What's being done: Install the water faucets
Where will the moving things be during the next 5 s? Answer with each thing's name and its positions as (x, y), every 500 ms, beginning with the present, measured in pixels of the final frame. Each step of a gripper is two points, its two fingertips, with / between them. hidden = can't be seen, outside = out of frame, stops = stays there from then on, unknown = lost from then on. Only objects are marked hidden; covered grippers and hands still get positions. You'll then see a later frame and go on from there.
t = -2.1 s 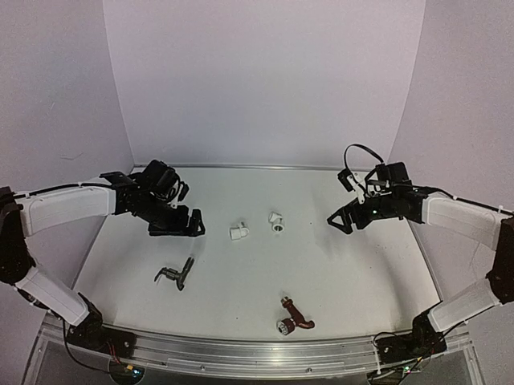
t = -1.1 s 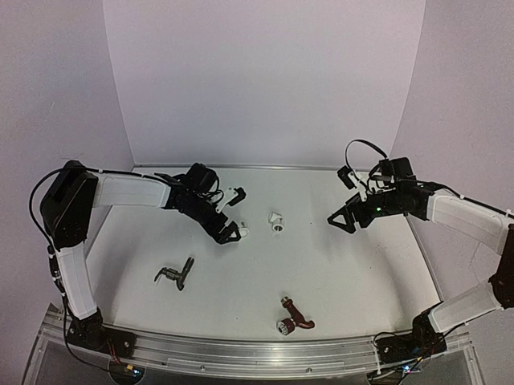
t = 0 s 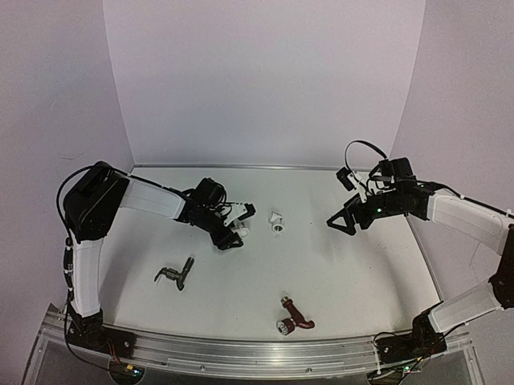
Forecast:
white plastic pipe elbow: (239, 232) (240, 230) (239, 223) (238, 204) (253, 212) (272, 223) (281, 228) (286, 226) (290, 225) (296, 224) (320, 230)
left gripper: (224, 249)/(243, 245) (229, 244)/(242, 240) (232, 237)/(242, 231) (239, 218)/(233, 207) (255, 226)/(252, 213) (273, 236)/(273, 224) (282, 240)/(281, 228) (286, 238)/(284, 225) (282, 238)/(280, 225) (272, 239)/(268, 226) (247, 246)/(234, 245)
right gripper: (327, 223)/(350, 234) (327, 222)/(351, 234) (332, 211)/(355, 217) (344, 157)/(361, 135) (318, 180)/(324, 171) (295, 209)/(298, 204) (286, 221)/(290, 214) (286, 227)/(288, 218) (287, 229)/(288, 221) (289, 229)/(290, 222) (312, 238)/(317, 235)

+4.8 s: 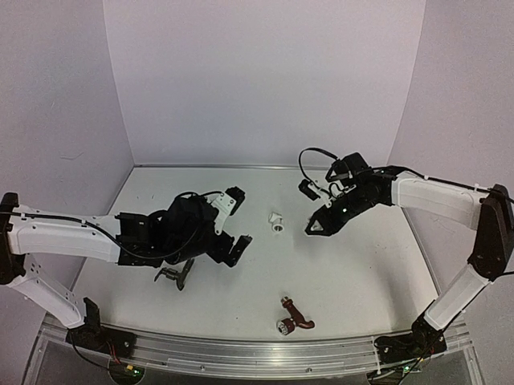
white plastic pipe elbow: (316, 225) (328, 241) hidden hidden (325, 245) stops
dark gray metal faucet: (177, 274) (177, 274) (177, 274) (177, 274) (177, 274) (177, 274) (177, 274) (178, 274) (182, 271) (186, 267) (198, 255)
left gripper: (251, 238)/(238, 237) (239, 261)/(226, 261) (230, 263)/(217, 263) (219, 267)/(211, 264) (191, 275)/(194, 263) (163, 281)/(160, 263) (160, 279)/(166, 263) (163, 276)/(172, 264) (171, 268)/(175, 262) (172, 260)/(175, 256) (187, 241)/(189, 237)
right gripper: (306, 233)/(309, 227) (323, 249)/(332, 250) (324, 253)/(335, 258) (318, 249)/(331, 255) (309, 231)/(324, 238) (304, 217)/(323, 225) (303, 220)/(323, 226) (304, 222)/(325, 227) (304, 222)/(325, 228) (302, 220)/(326, 225) (298, 218)/(318, 216)

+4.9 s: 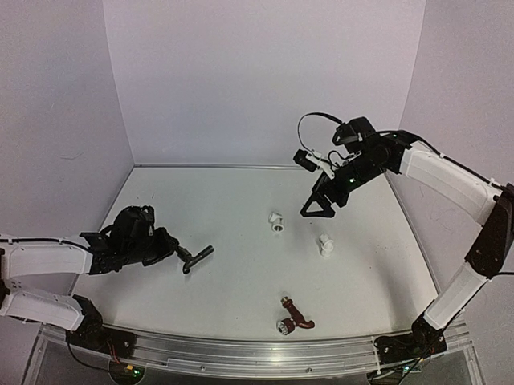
dark gray metal faucet: (190, 257) (223, 249) (240, 239) (244, 236) (245, 235) (248, 227) (249, 225) (250, 217) (250, 206) (246, 190) (244, 188)
left gripper: (176, 245)/(178, 241) (217, 230)/(218, 226) (237, 216)/(237, 212) (242, 212)/(242, 208) (241, 209)/(240, 204) (240, 204)/(239, 200) (235, 207)/(233, 202) (233, 209)/(229, 204) (233, 212)/(228, 206) (240, 212)/(235, 204) (244, 201)/(239, 196)
right gripper: (301, 213)/(328, 216) (288, 229)/(290, 217) (273, 249)/(269, 232) (263, 253)/(263, 242) (262, 250)/(262, 242) (263, 242)/(263, 234) (266, 238)/(265, 230) (268, 231)/(267, 223) (269, 221)/(268, 212) (263, 208)/(262, 199) (259, 207)/(258, 198)

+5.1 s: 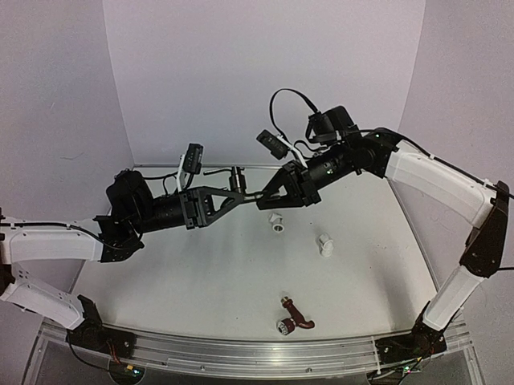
dark gray metal faucet: (243, 189) (244, 191) (247, 193) (250, 194) (247, 197) (247, 201) (247, 202) (229, 208) (215, 213) (208, 214) (202, 216)
left gripper: (244, 198)/(239, 194) (249, 202)/(244, 198) (249, 201)/(244, 197) (244, 197)/(240, 193) (252, 203)/(248, 199) (254, 207)/(251, 204) (255, 209)/(251, 205) (236, 214)/(234, 211) (222, 219)/(220, 215) (216, 220)/(214, 216) (210, 221)/(208, 217)
right gripper: (259, 208)/(258, 199) (259, 211)/(259, 202) (262, 212)/(262, 204) (264, 213)/(264, 204) (263, 216)/(262, 208) (263, 221)/(262, 211) (263, 223)/(263, 208) (287, 228)/(303, 224) (305, 235)/(329, 237) (313, 246)/(327, 244) (320, 257)/(325, 251)

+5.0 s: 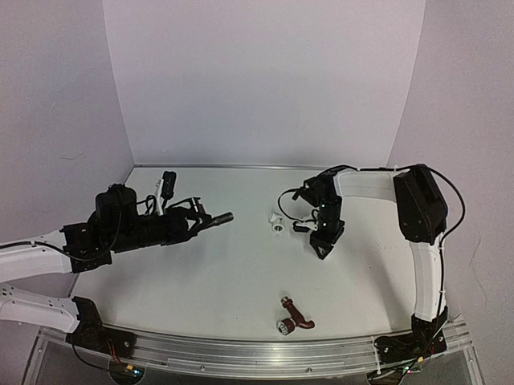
white plastic pipe elbow: (324, 247) (313, 216) (322, 152) (320, 152) (330, 180) (327, 201) (313, 217) (306, 213) (305, 218) stops
dark gray metal faucet: (202, 216) (200, 214) (211, 199) (226, 188) (235, 193) (240, 193) (244, 189) (248, 200) (245, 197) (243, 197) (242, 207)
left gripper: (210, 221)/(208, 217) (209, 219)/(207, 216) (219, 204)/(217, 201) (230, 192)/(230, 188) (239, 198)/(240, 194) (246, 199)/(246, 195) (250, 194)/(250, 191) (253, 205)/(253, 201) (250, 201)/(250, 197) (247, 200)/(248, 195) (247, 210)/(248, 205)
right gripper: (320, 257)/(325, 251) (308, 225)/(308, 216) (314, 161)/(319, 149) (312, 164)/(315, 144) (320, 192)/(322, 166) (316, 212)/(318, 186) (303, 226)/(304, 205) (295, 221)/(296, 203) (297, 225)/(295, 211) stops

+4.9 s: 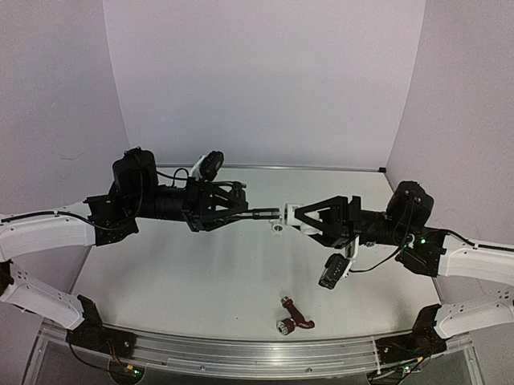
white plastic pipe elbow: (303, 219) (301, 220) (299, 221) (299, 222) (299, 221) (299, 221) (301, 221) (304, 223) (306, 231) (304, 226) (302, 221)
dark gray metal faucet: (242, 207) (245, 211) (246, 211) (247, 210) (248, 209) (248, 207) (250, 205) (253, 205) (255, 212) (253, 208) (248, 204)
left gripper: (247, 209)/(247, 205) (250, 213)/(251, 209) (251, 213)/(252, 209) (251, 213)/(252, 208) (252, 211)/(253, 206) (253, 210)/(253, 205) (254, 209)/(254, 204) (257, 211)/(257, 206) (258, 218)/(259, 213) (257, 213)/(257, 209) (254, 208)/(252, 204)
right gripper: (298, 225)/(294, 213) (296, 226)/(292, 213) (295, 228)/(290, 216) (294, 228)/(289, 216) (293, 229)/(289, 216) (292, 229)/(290, 215) (291, 229)/(292, 212) (293, 232)/(296, 212) (295, 241)/(297, 221) (295, 236)/(296, 215) (293, 230)/(295, 209)

